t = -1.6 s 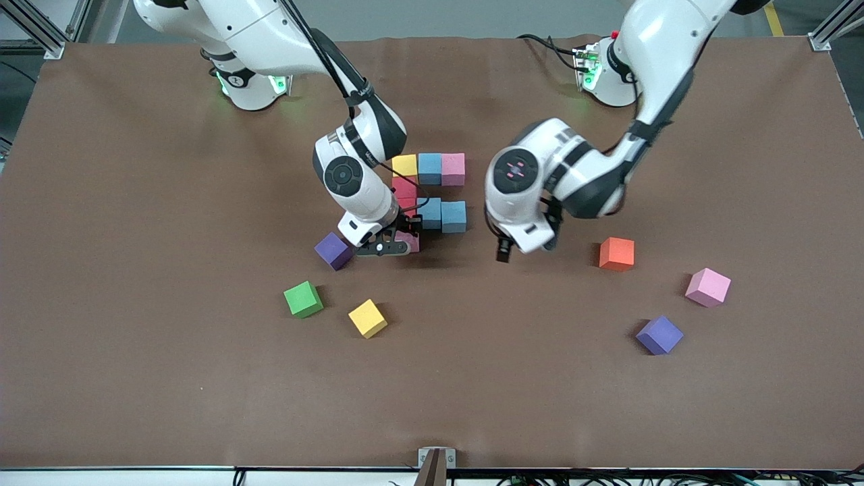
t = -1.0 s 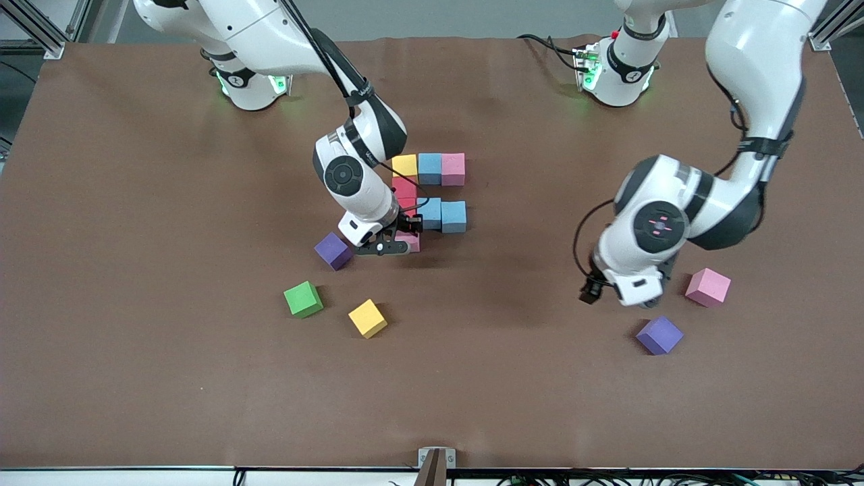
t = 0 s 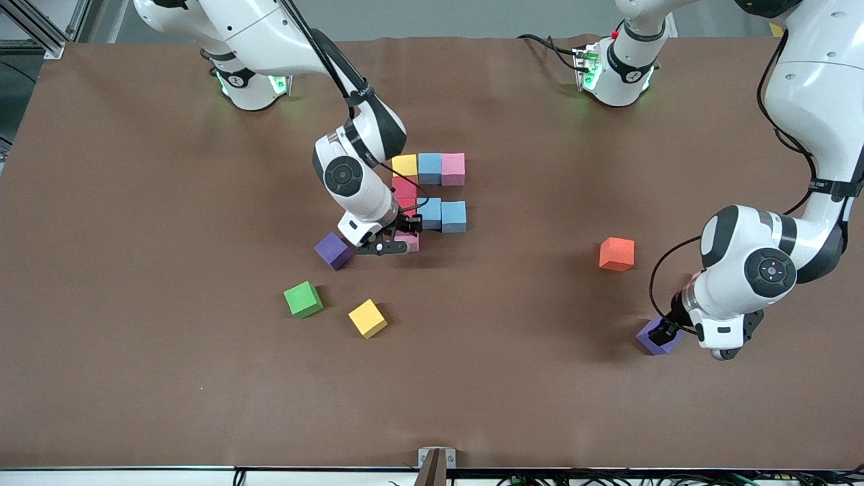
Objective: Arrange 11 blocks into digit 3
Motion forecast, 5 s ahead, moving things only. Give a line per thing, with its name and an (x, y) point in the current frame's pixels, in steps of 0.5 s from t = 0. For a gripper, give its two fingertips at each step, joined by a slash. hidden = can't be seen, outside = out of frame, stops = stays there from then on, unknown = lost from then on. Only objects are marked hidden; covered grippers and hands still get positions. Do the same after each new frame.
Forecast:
robot's left gripper: (654, 336)/(676, 308) (652, 346)/(673, 319) (657, 349)/(679, 323) (655, 351)/(679, 326) (654, 349)/(674, 327) (660, 351)/(674, 335) (667, 349)/(681, 333) (665, 346)/(679, 330) stops

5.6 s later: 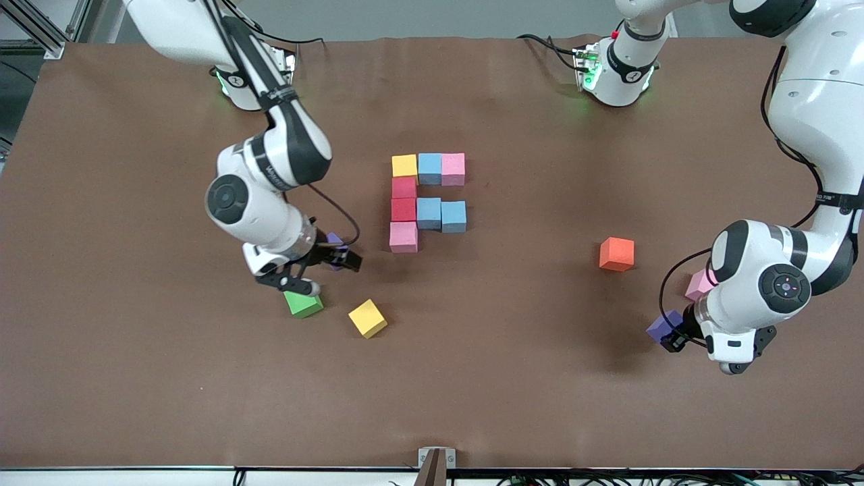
yellow block: (367, 319) (367, 319) (367, 319) (367, 319) (367, 319) (368, 320) (370, 320) (370, 318) (376, 317) (397, 305) (401, 290)
robot's right gripper: (320, 261)/(355, 268) (279, 274)/(313, 288) (311, 290)/(338, 317) (344, 297)/(368, 326) (349, 300)/(371, 330) (359, 302)/(379, 328) (358, 304)/(377, 328) (356, 307)/(372, 330) (364, 310)/(378, 324) (384, 300)/(403, 304) (382, 286)/(402, 285)

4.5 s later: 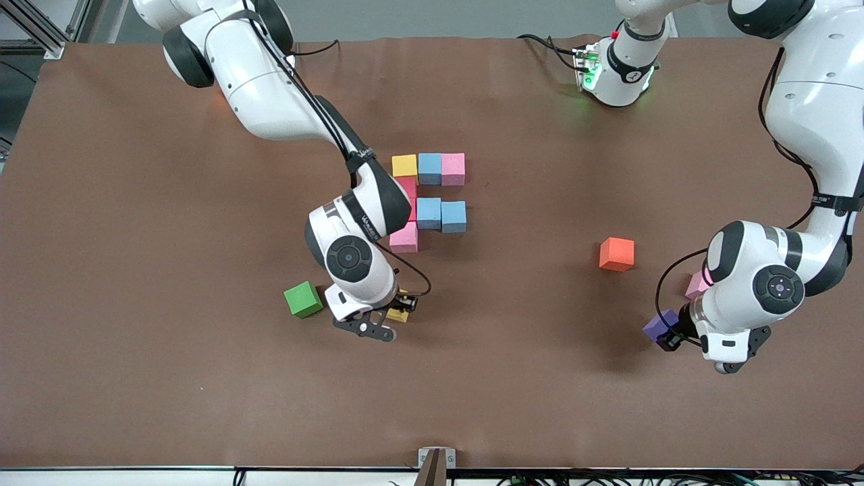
purple block: (664, 328) (664, 328) (664, 328) (664, 328) (664, 329) (664, 329) (664, 329) (664, 329) (664, 329) (660, 330) (636, 329)
yellow block: (397, 306) (400, 291) (404, 278) (403, 270) (402, 267) stops
robot's left gripper: (662, 341)/(678, 324) (662, 341)/(677, 325) (662, 341)/(677, 325) (662, 341)/(678, 325) (663, 341)/(678, 325) (663, 342)/(678, 325) (663, 342)/(679, 325) (664, 342)/(679, 326) (664, 342)/(679, 326) (662, 343)/(677, 326) (637, 343)/(650, 325)
robot's right gripper: (383, 302)/(403, 307) (382, 288)/(402, 287) (393, 273)/(412, 272) (389, 266)/(408, 265) stops

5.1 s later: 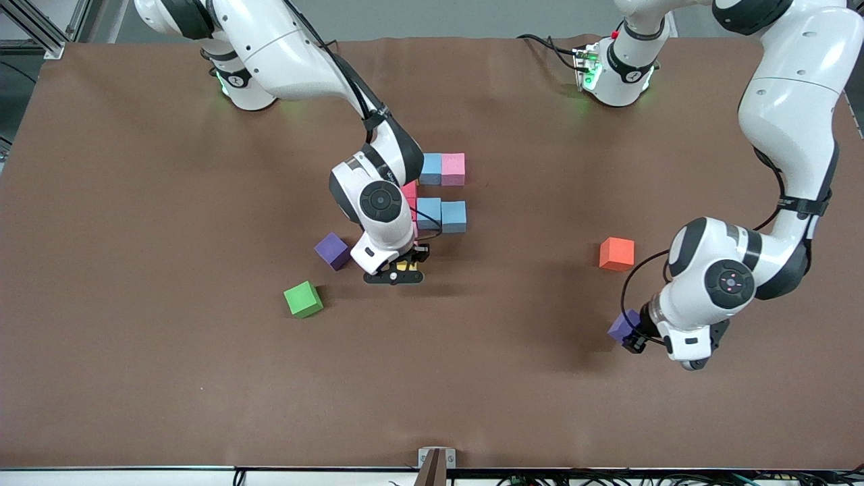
purple block: (628, 328) (590, 322) (559, 315) (543, 311) (539, 309) (513, 299) (480, 283) (455, 274) (439, 268) (432, 265) (429, 264)
robot's left gripper: (628, 342)/(641, 323) (586, 335)/(596, 314) (560, 328)/(567, 305) (544, 321)/(547, 299) (545, 321)/(547, 299) (516, 307)/(515, 285) (482, 292)/(481, 271) (455, 282)/(455, 262) (442, 277)/(442, 257) (434, 273)/(434, 253) (431, 272)/(431, 253)
robot's right gripper: (393, 263)/(412, 263) (392, 263)/(411, 262) (393, 263)/(411, 262) (392, 262)/(412, 263) (380, 263)/(416, 264) (382, 265)/(419, 266) (353, 270)/(393, 272) (281, 275)/(322, 284) (229, 270)/(270, 282) (219, 269)/(260, 282) (224, 265)/(262, 282)

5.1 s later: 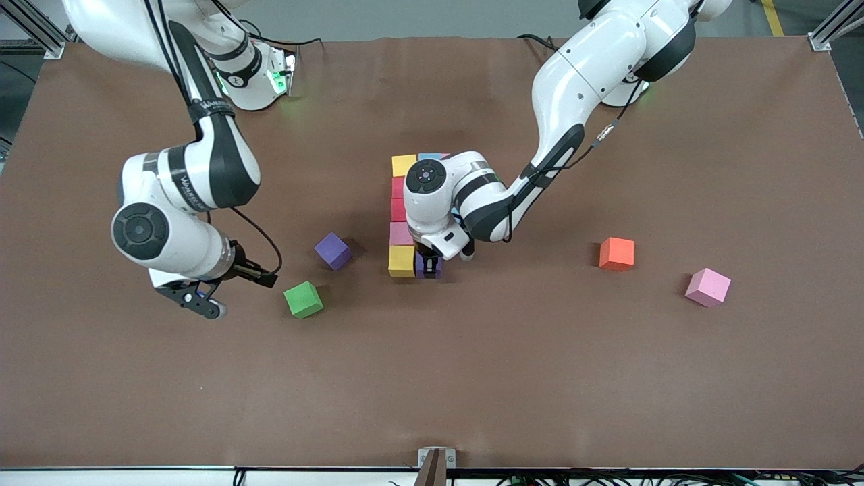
purple block: (333, 251) (333, 251) (333, 251) (333, 251) (334, 251) (335, 251) (336, 251) (347, 256) (394, 243) (444, 250) (458, 261)
robot's left gripper: (430, 272)/(431, 252) (429, 279)/(429, 247) (438, 281)/(437, 248) (491, 283)/(492, 247) (589, 270)/(588, 233) (627, 267)/(626, 233) (624, 263)/(624, 231) (620, 266)/(621, 235) (620, 269)/(622, 237) (628, 279)/(628, 245) (635, 304)/(633, 266)
robot's right gripper: (231, 260)/(268, 279) (251, 246)/(283, 266) (282, 234)/(311, 256) (295, 237)/(323, 259) (304, 244)/(330, 265) (316, 244)/(339, 264) (324, 248)/(339, 261) (337, 248)/(350, 265) (388, 235)/(395, 257) (441, 239)/(442, 262) (456, 248)/(455, 270)

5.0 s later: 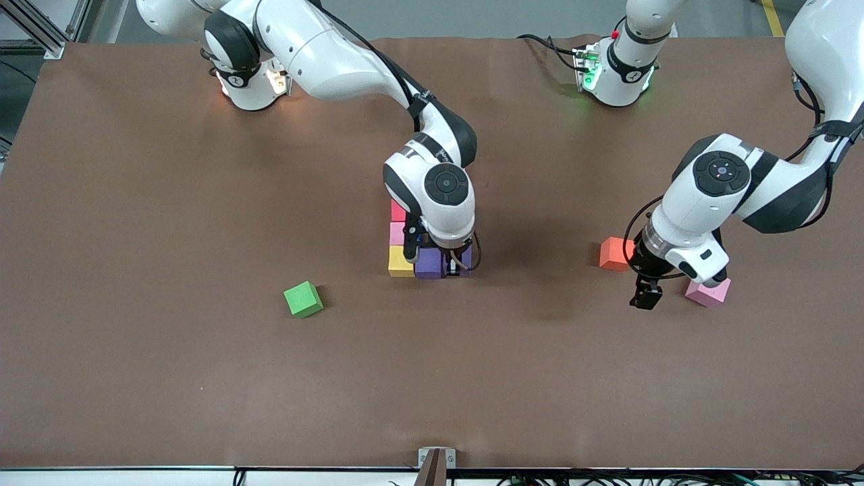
robot's left gripper: (635, 303)/(633, 266) (633, 327)/(645, 291) (637, 334)/(663, 306) (661, 320)/(699, 303) (695, 307)/(736, 293) (705, 291)/(749, 283) (723, 278)/(769, 272) (746, 261)/(793, 255) (761, 216)/(810, 209) (777, 188)/(828, 181) (778, 187)/(831, 182)

